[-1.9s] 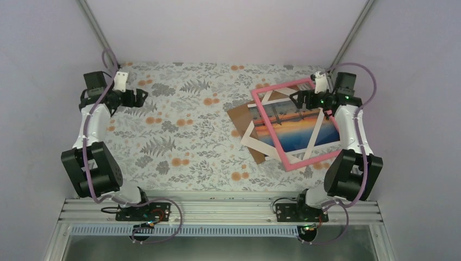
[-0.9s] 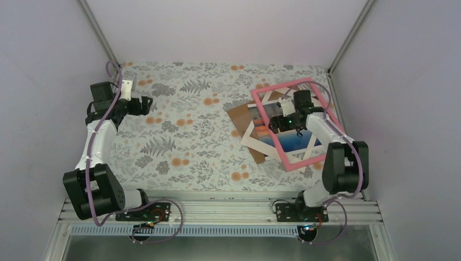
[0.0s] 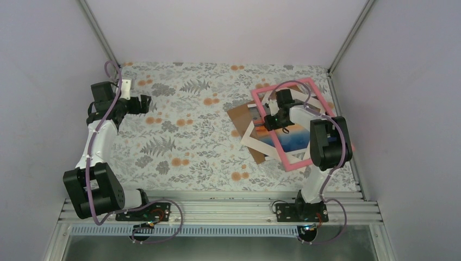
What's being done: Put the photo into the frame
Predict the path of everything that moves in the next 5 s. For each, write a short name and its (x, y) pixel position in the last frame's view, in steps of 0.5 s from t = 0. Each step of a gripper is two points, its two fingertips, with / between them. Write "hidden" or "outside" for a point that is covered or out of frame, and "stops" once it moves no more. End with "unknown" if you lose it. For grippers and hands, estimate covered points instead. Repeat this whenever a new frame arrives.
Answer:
pink wooden picture frame: (300, 122) (302, 121) (293, 93) (283, 65) (264, 61) (252, 66) (240, 71) (242, 71) (243, 71) (237, 74) (223, 87)
robot's left gripper: (129, 96)/(150, 98) (129, 97)/(151, 99) (139, 96)/(159, 100) (146, 83)/(165, 89) (168, 73)/(182, 80) (201, 76)/(211, 81) (220, 66)/(228, 69) (234, 68)/(237, 69) (238, 65)/(239, 66) (229, 72)/(230, 72) (204, 83)/(207, 83)
robot's right gripper: (265, 126)/(274, 124) (268, 124)/(272, 123) (275, 101)/(279, 100) (261, 74)/(264, 72) (246, 71)/(245, 70) (247, 80)/(246, 78) (248, 79)/(247, 78) (250, 78)/(249, 77) (251, 78)/(250, 77) (258, 74)/(254, 70) (265, 69)/(274, 68)

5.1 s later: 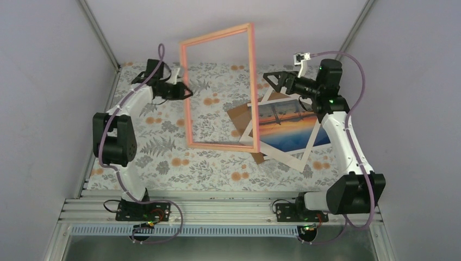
pink wooden picture frame: (220, 91) (198, 117) (186, 125) (181, 128) stops
robot's left gripper: (190, 94)/(193, 93) (160, 114)/(164, 114) (148, 127)/(151, 127) (146, 127)/(151, 127) (151, 106)/(169, 108) (210, 108)/(222, 114) (223, 121)/(235, 120) (224, 124)/(239, 122) (232, 123)/(244, 121) (239, 121)/(244, 120) (241, 121)/(241, 121)
robot's right gripper: (264, 75)/(275, 75) (240, 106)/(250, 104) (219, 133)/(228, 133) (215, 139)/(225, 140) (220, 134)/(231, 136) (250, 120)/(262, 123) (265, 124)/(278, 128) stops

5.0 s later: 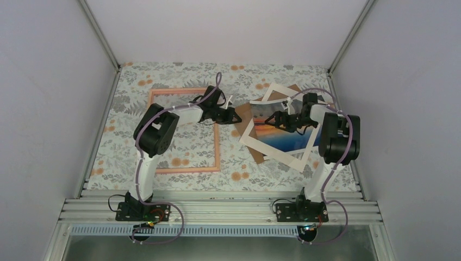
robot's left gripper: (241, 121)/(241, 121) (234, 111)/(234, 111) (226, 94)/(227, 94) (186, 93)/(187, 93) (176, 115)/(177, 115) (179, 126)/(184, 126) (184, 121)/(188, 123) (196, 113)/(200, 115) (207, 110)/(209, 111) (196, 104)/(196, 104) (181, 125)/(181, 125)
robot's right gripper: (266, 123)/(277, 127) (272, 111)/(285, 110) (279, 92)/(294, 76) (272, 102)/(286, 89) (255, 135)/(261, 133) (250, 143)/(256, 142) (250, 141)/(256, 140) (250, 141)/(256, 139) (250, 141)/(256, 139) (250, 135)/(256, 132) (247, 124)/(253, 121)

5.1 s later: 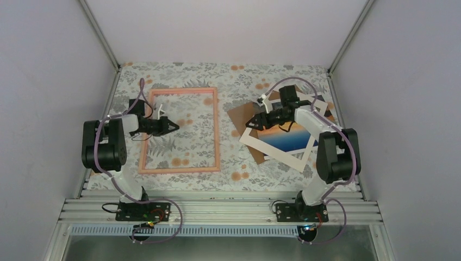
robot's left gripper: (179, 127)/(179, 127) (175, 122)/(176, 122) (176, 121)/(180, 120) (182, 124)/(182, 124) (175, 124)/(175, 124) (170, 126)/(171, 125) (167, 127)/(167, 127) (165, 127)/(165, 127) (161, 127)/(161, 127) (157, 128)/(158, 128) (154, 128)/(155, 128)
robot's right gripper: (246, 125)/(252, 122) (232, 129)/(237, 126) (229, 133)/(234, 131) (229, 132)/(234, 130) (229, 128)/(235, 124) (230, 125)/(237, 120) stops

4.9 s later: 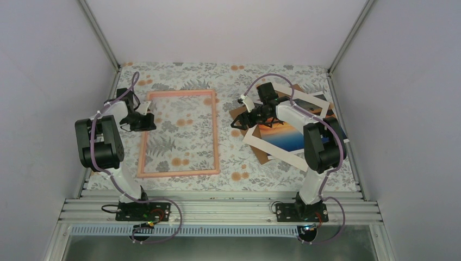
robot's left gripper: (155, 128)/(155, 128) (153, 128)/(153, 128) (153, 128)/(153, 128) (152, 128)/(152, 128) (152, 128)/(152, 128) (152, 129)/(152, 128) (152, 129)/(152, 129) (151, 129)/(152, 129) (151, 130)/(151, 130) (150, 130)/(150, 130) (143, 129)/(152, 129)

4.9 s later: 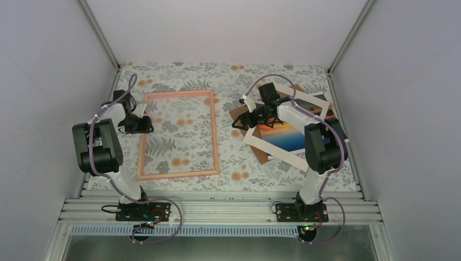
pink wooden picture frame: (179, 134) (179, 134) (179, 134) (178, 134) (177, 134) (184, 133) (194, 129) stops
robot's left gripper: (145, 130)/(153, 130) (133, 124)/(146, 124) (131, 137)/(142, 138) (137, 139)/(146, 140) (138, 138)/(147, 139) (145, 136)/(152, 136) (158, 129)/(164, 128) (145, 114)/(163, 119) (175, 78)/(192, 93) (227, 113)/(236, 133) (251, 133)/(247, 152)
robot's right gripper: (233, 125)/(240, 120) (233, 125)/(240, 120) (233, 125)/(240, 120) (233, 125)/(240, 120) (232, 127)/(238, 122) (226, 135)/(231, 132) (224, 131)/(229, 129) (231, 118)/(239, 112) (271, 112)/(286, 101) (287, 122)/(303, 114) (291, 122)/(308, 116)

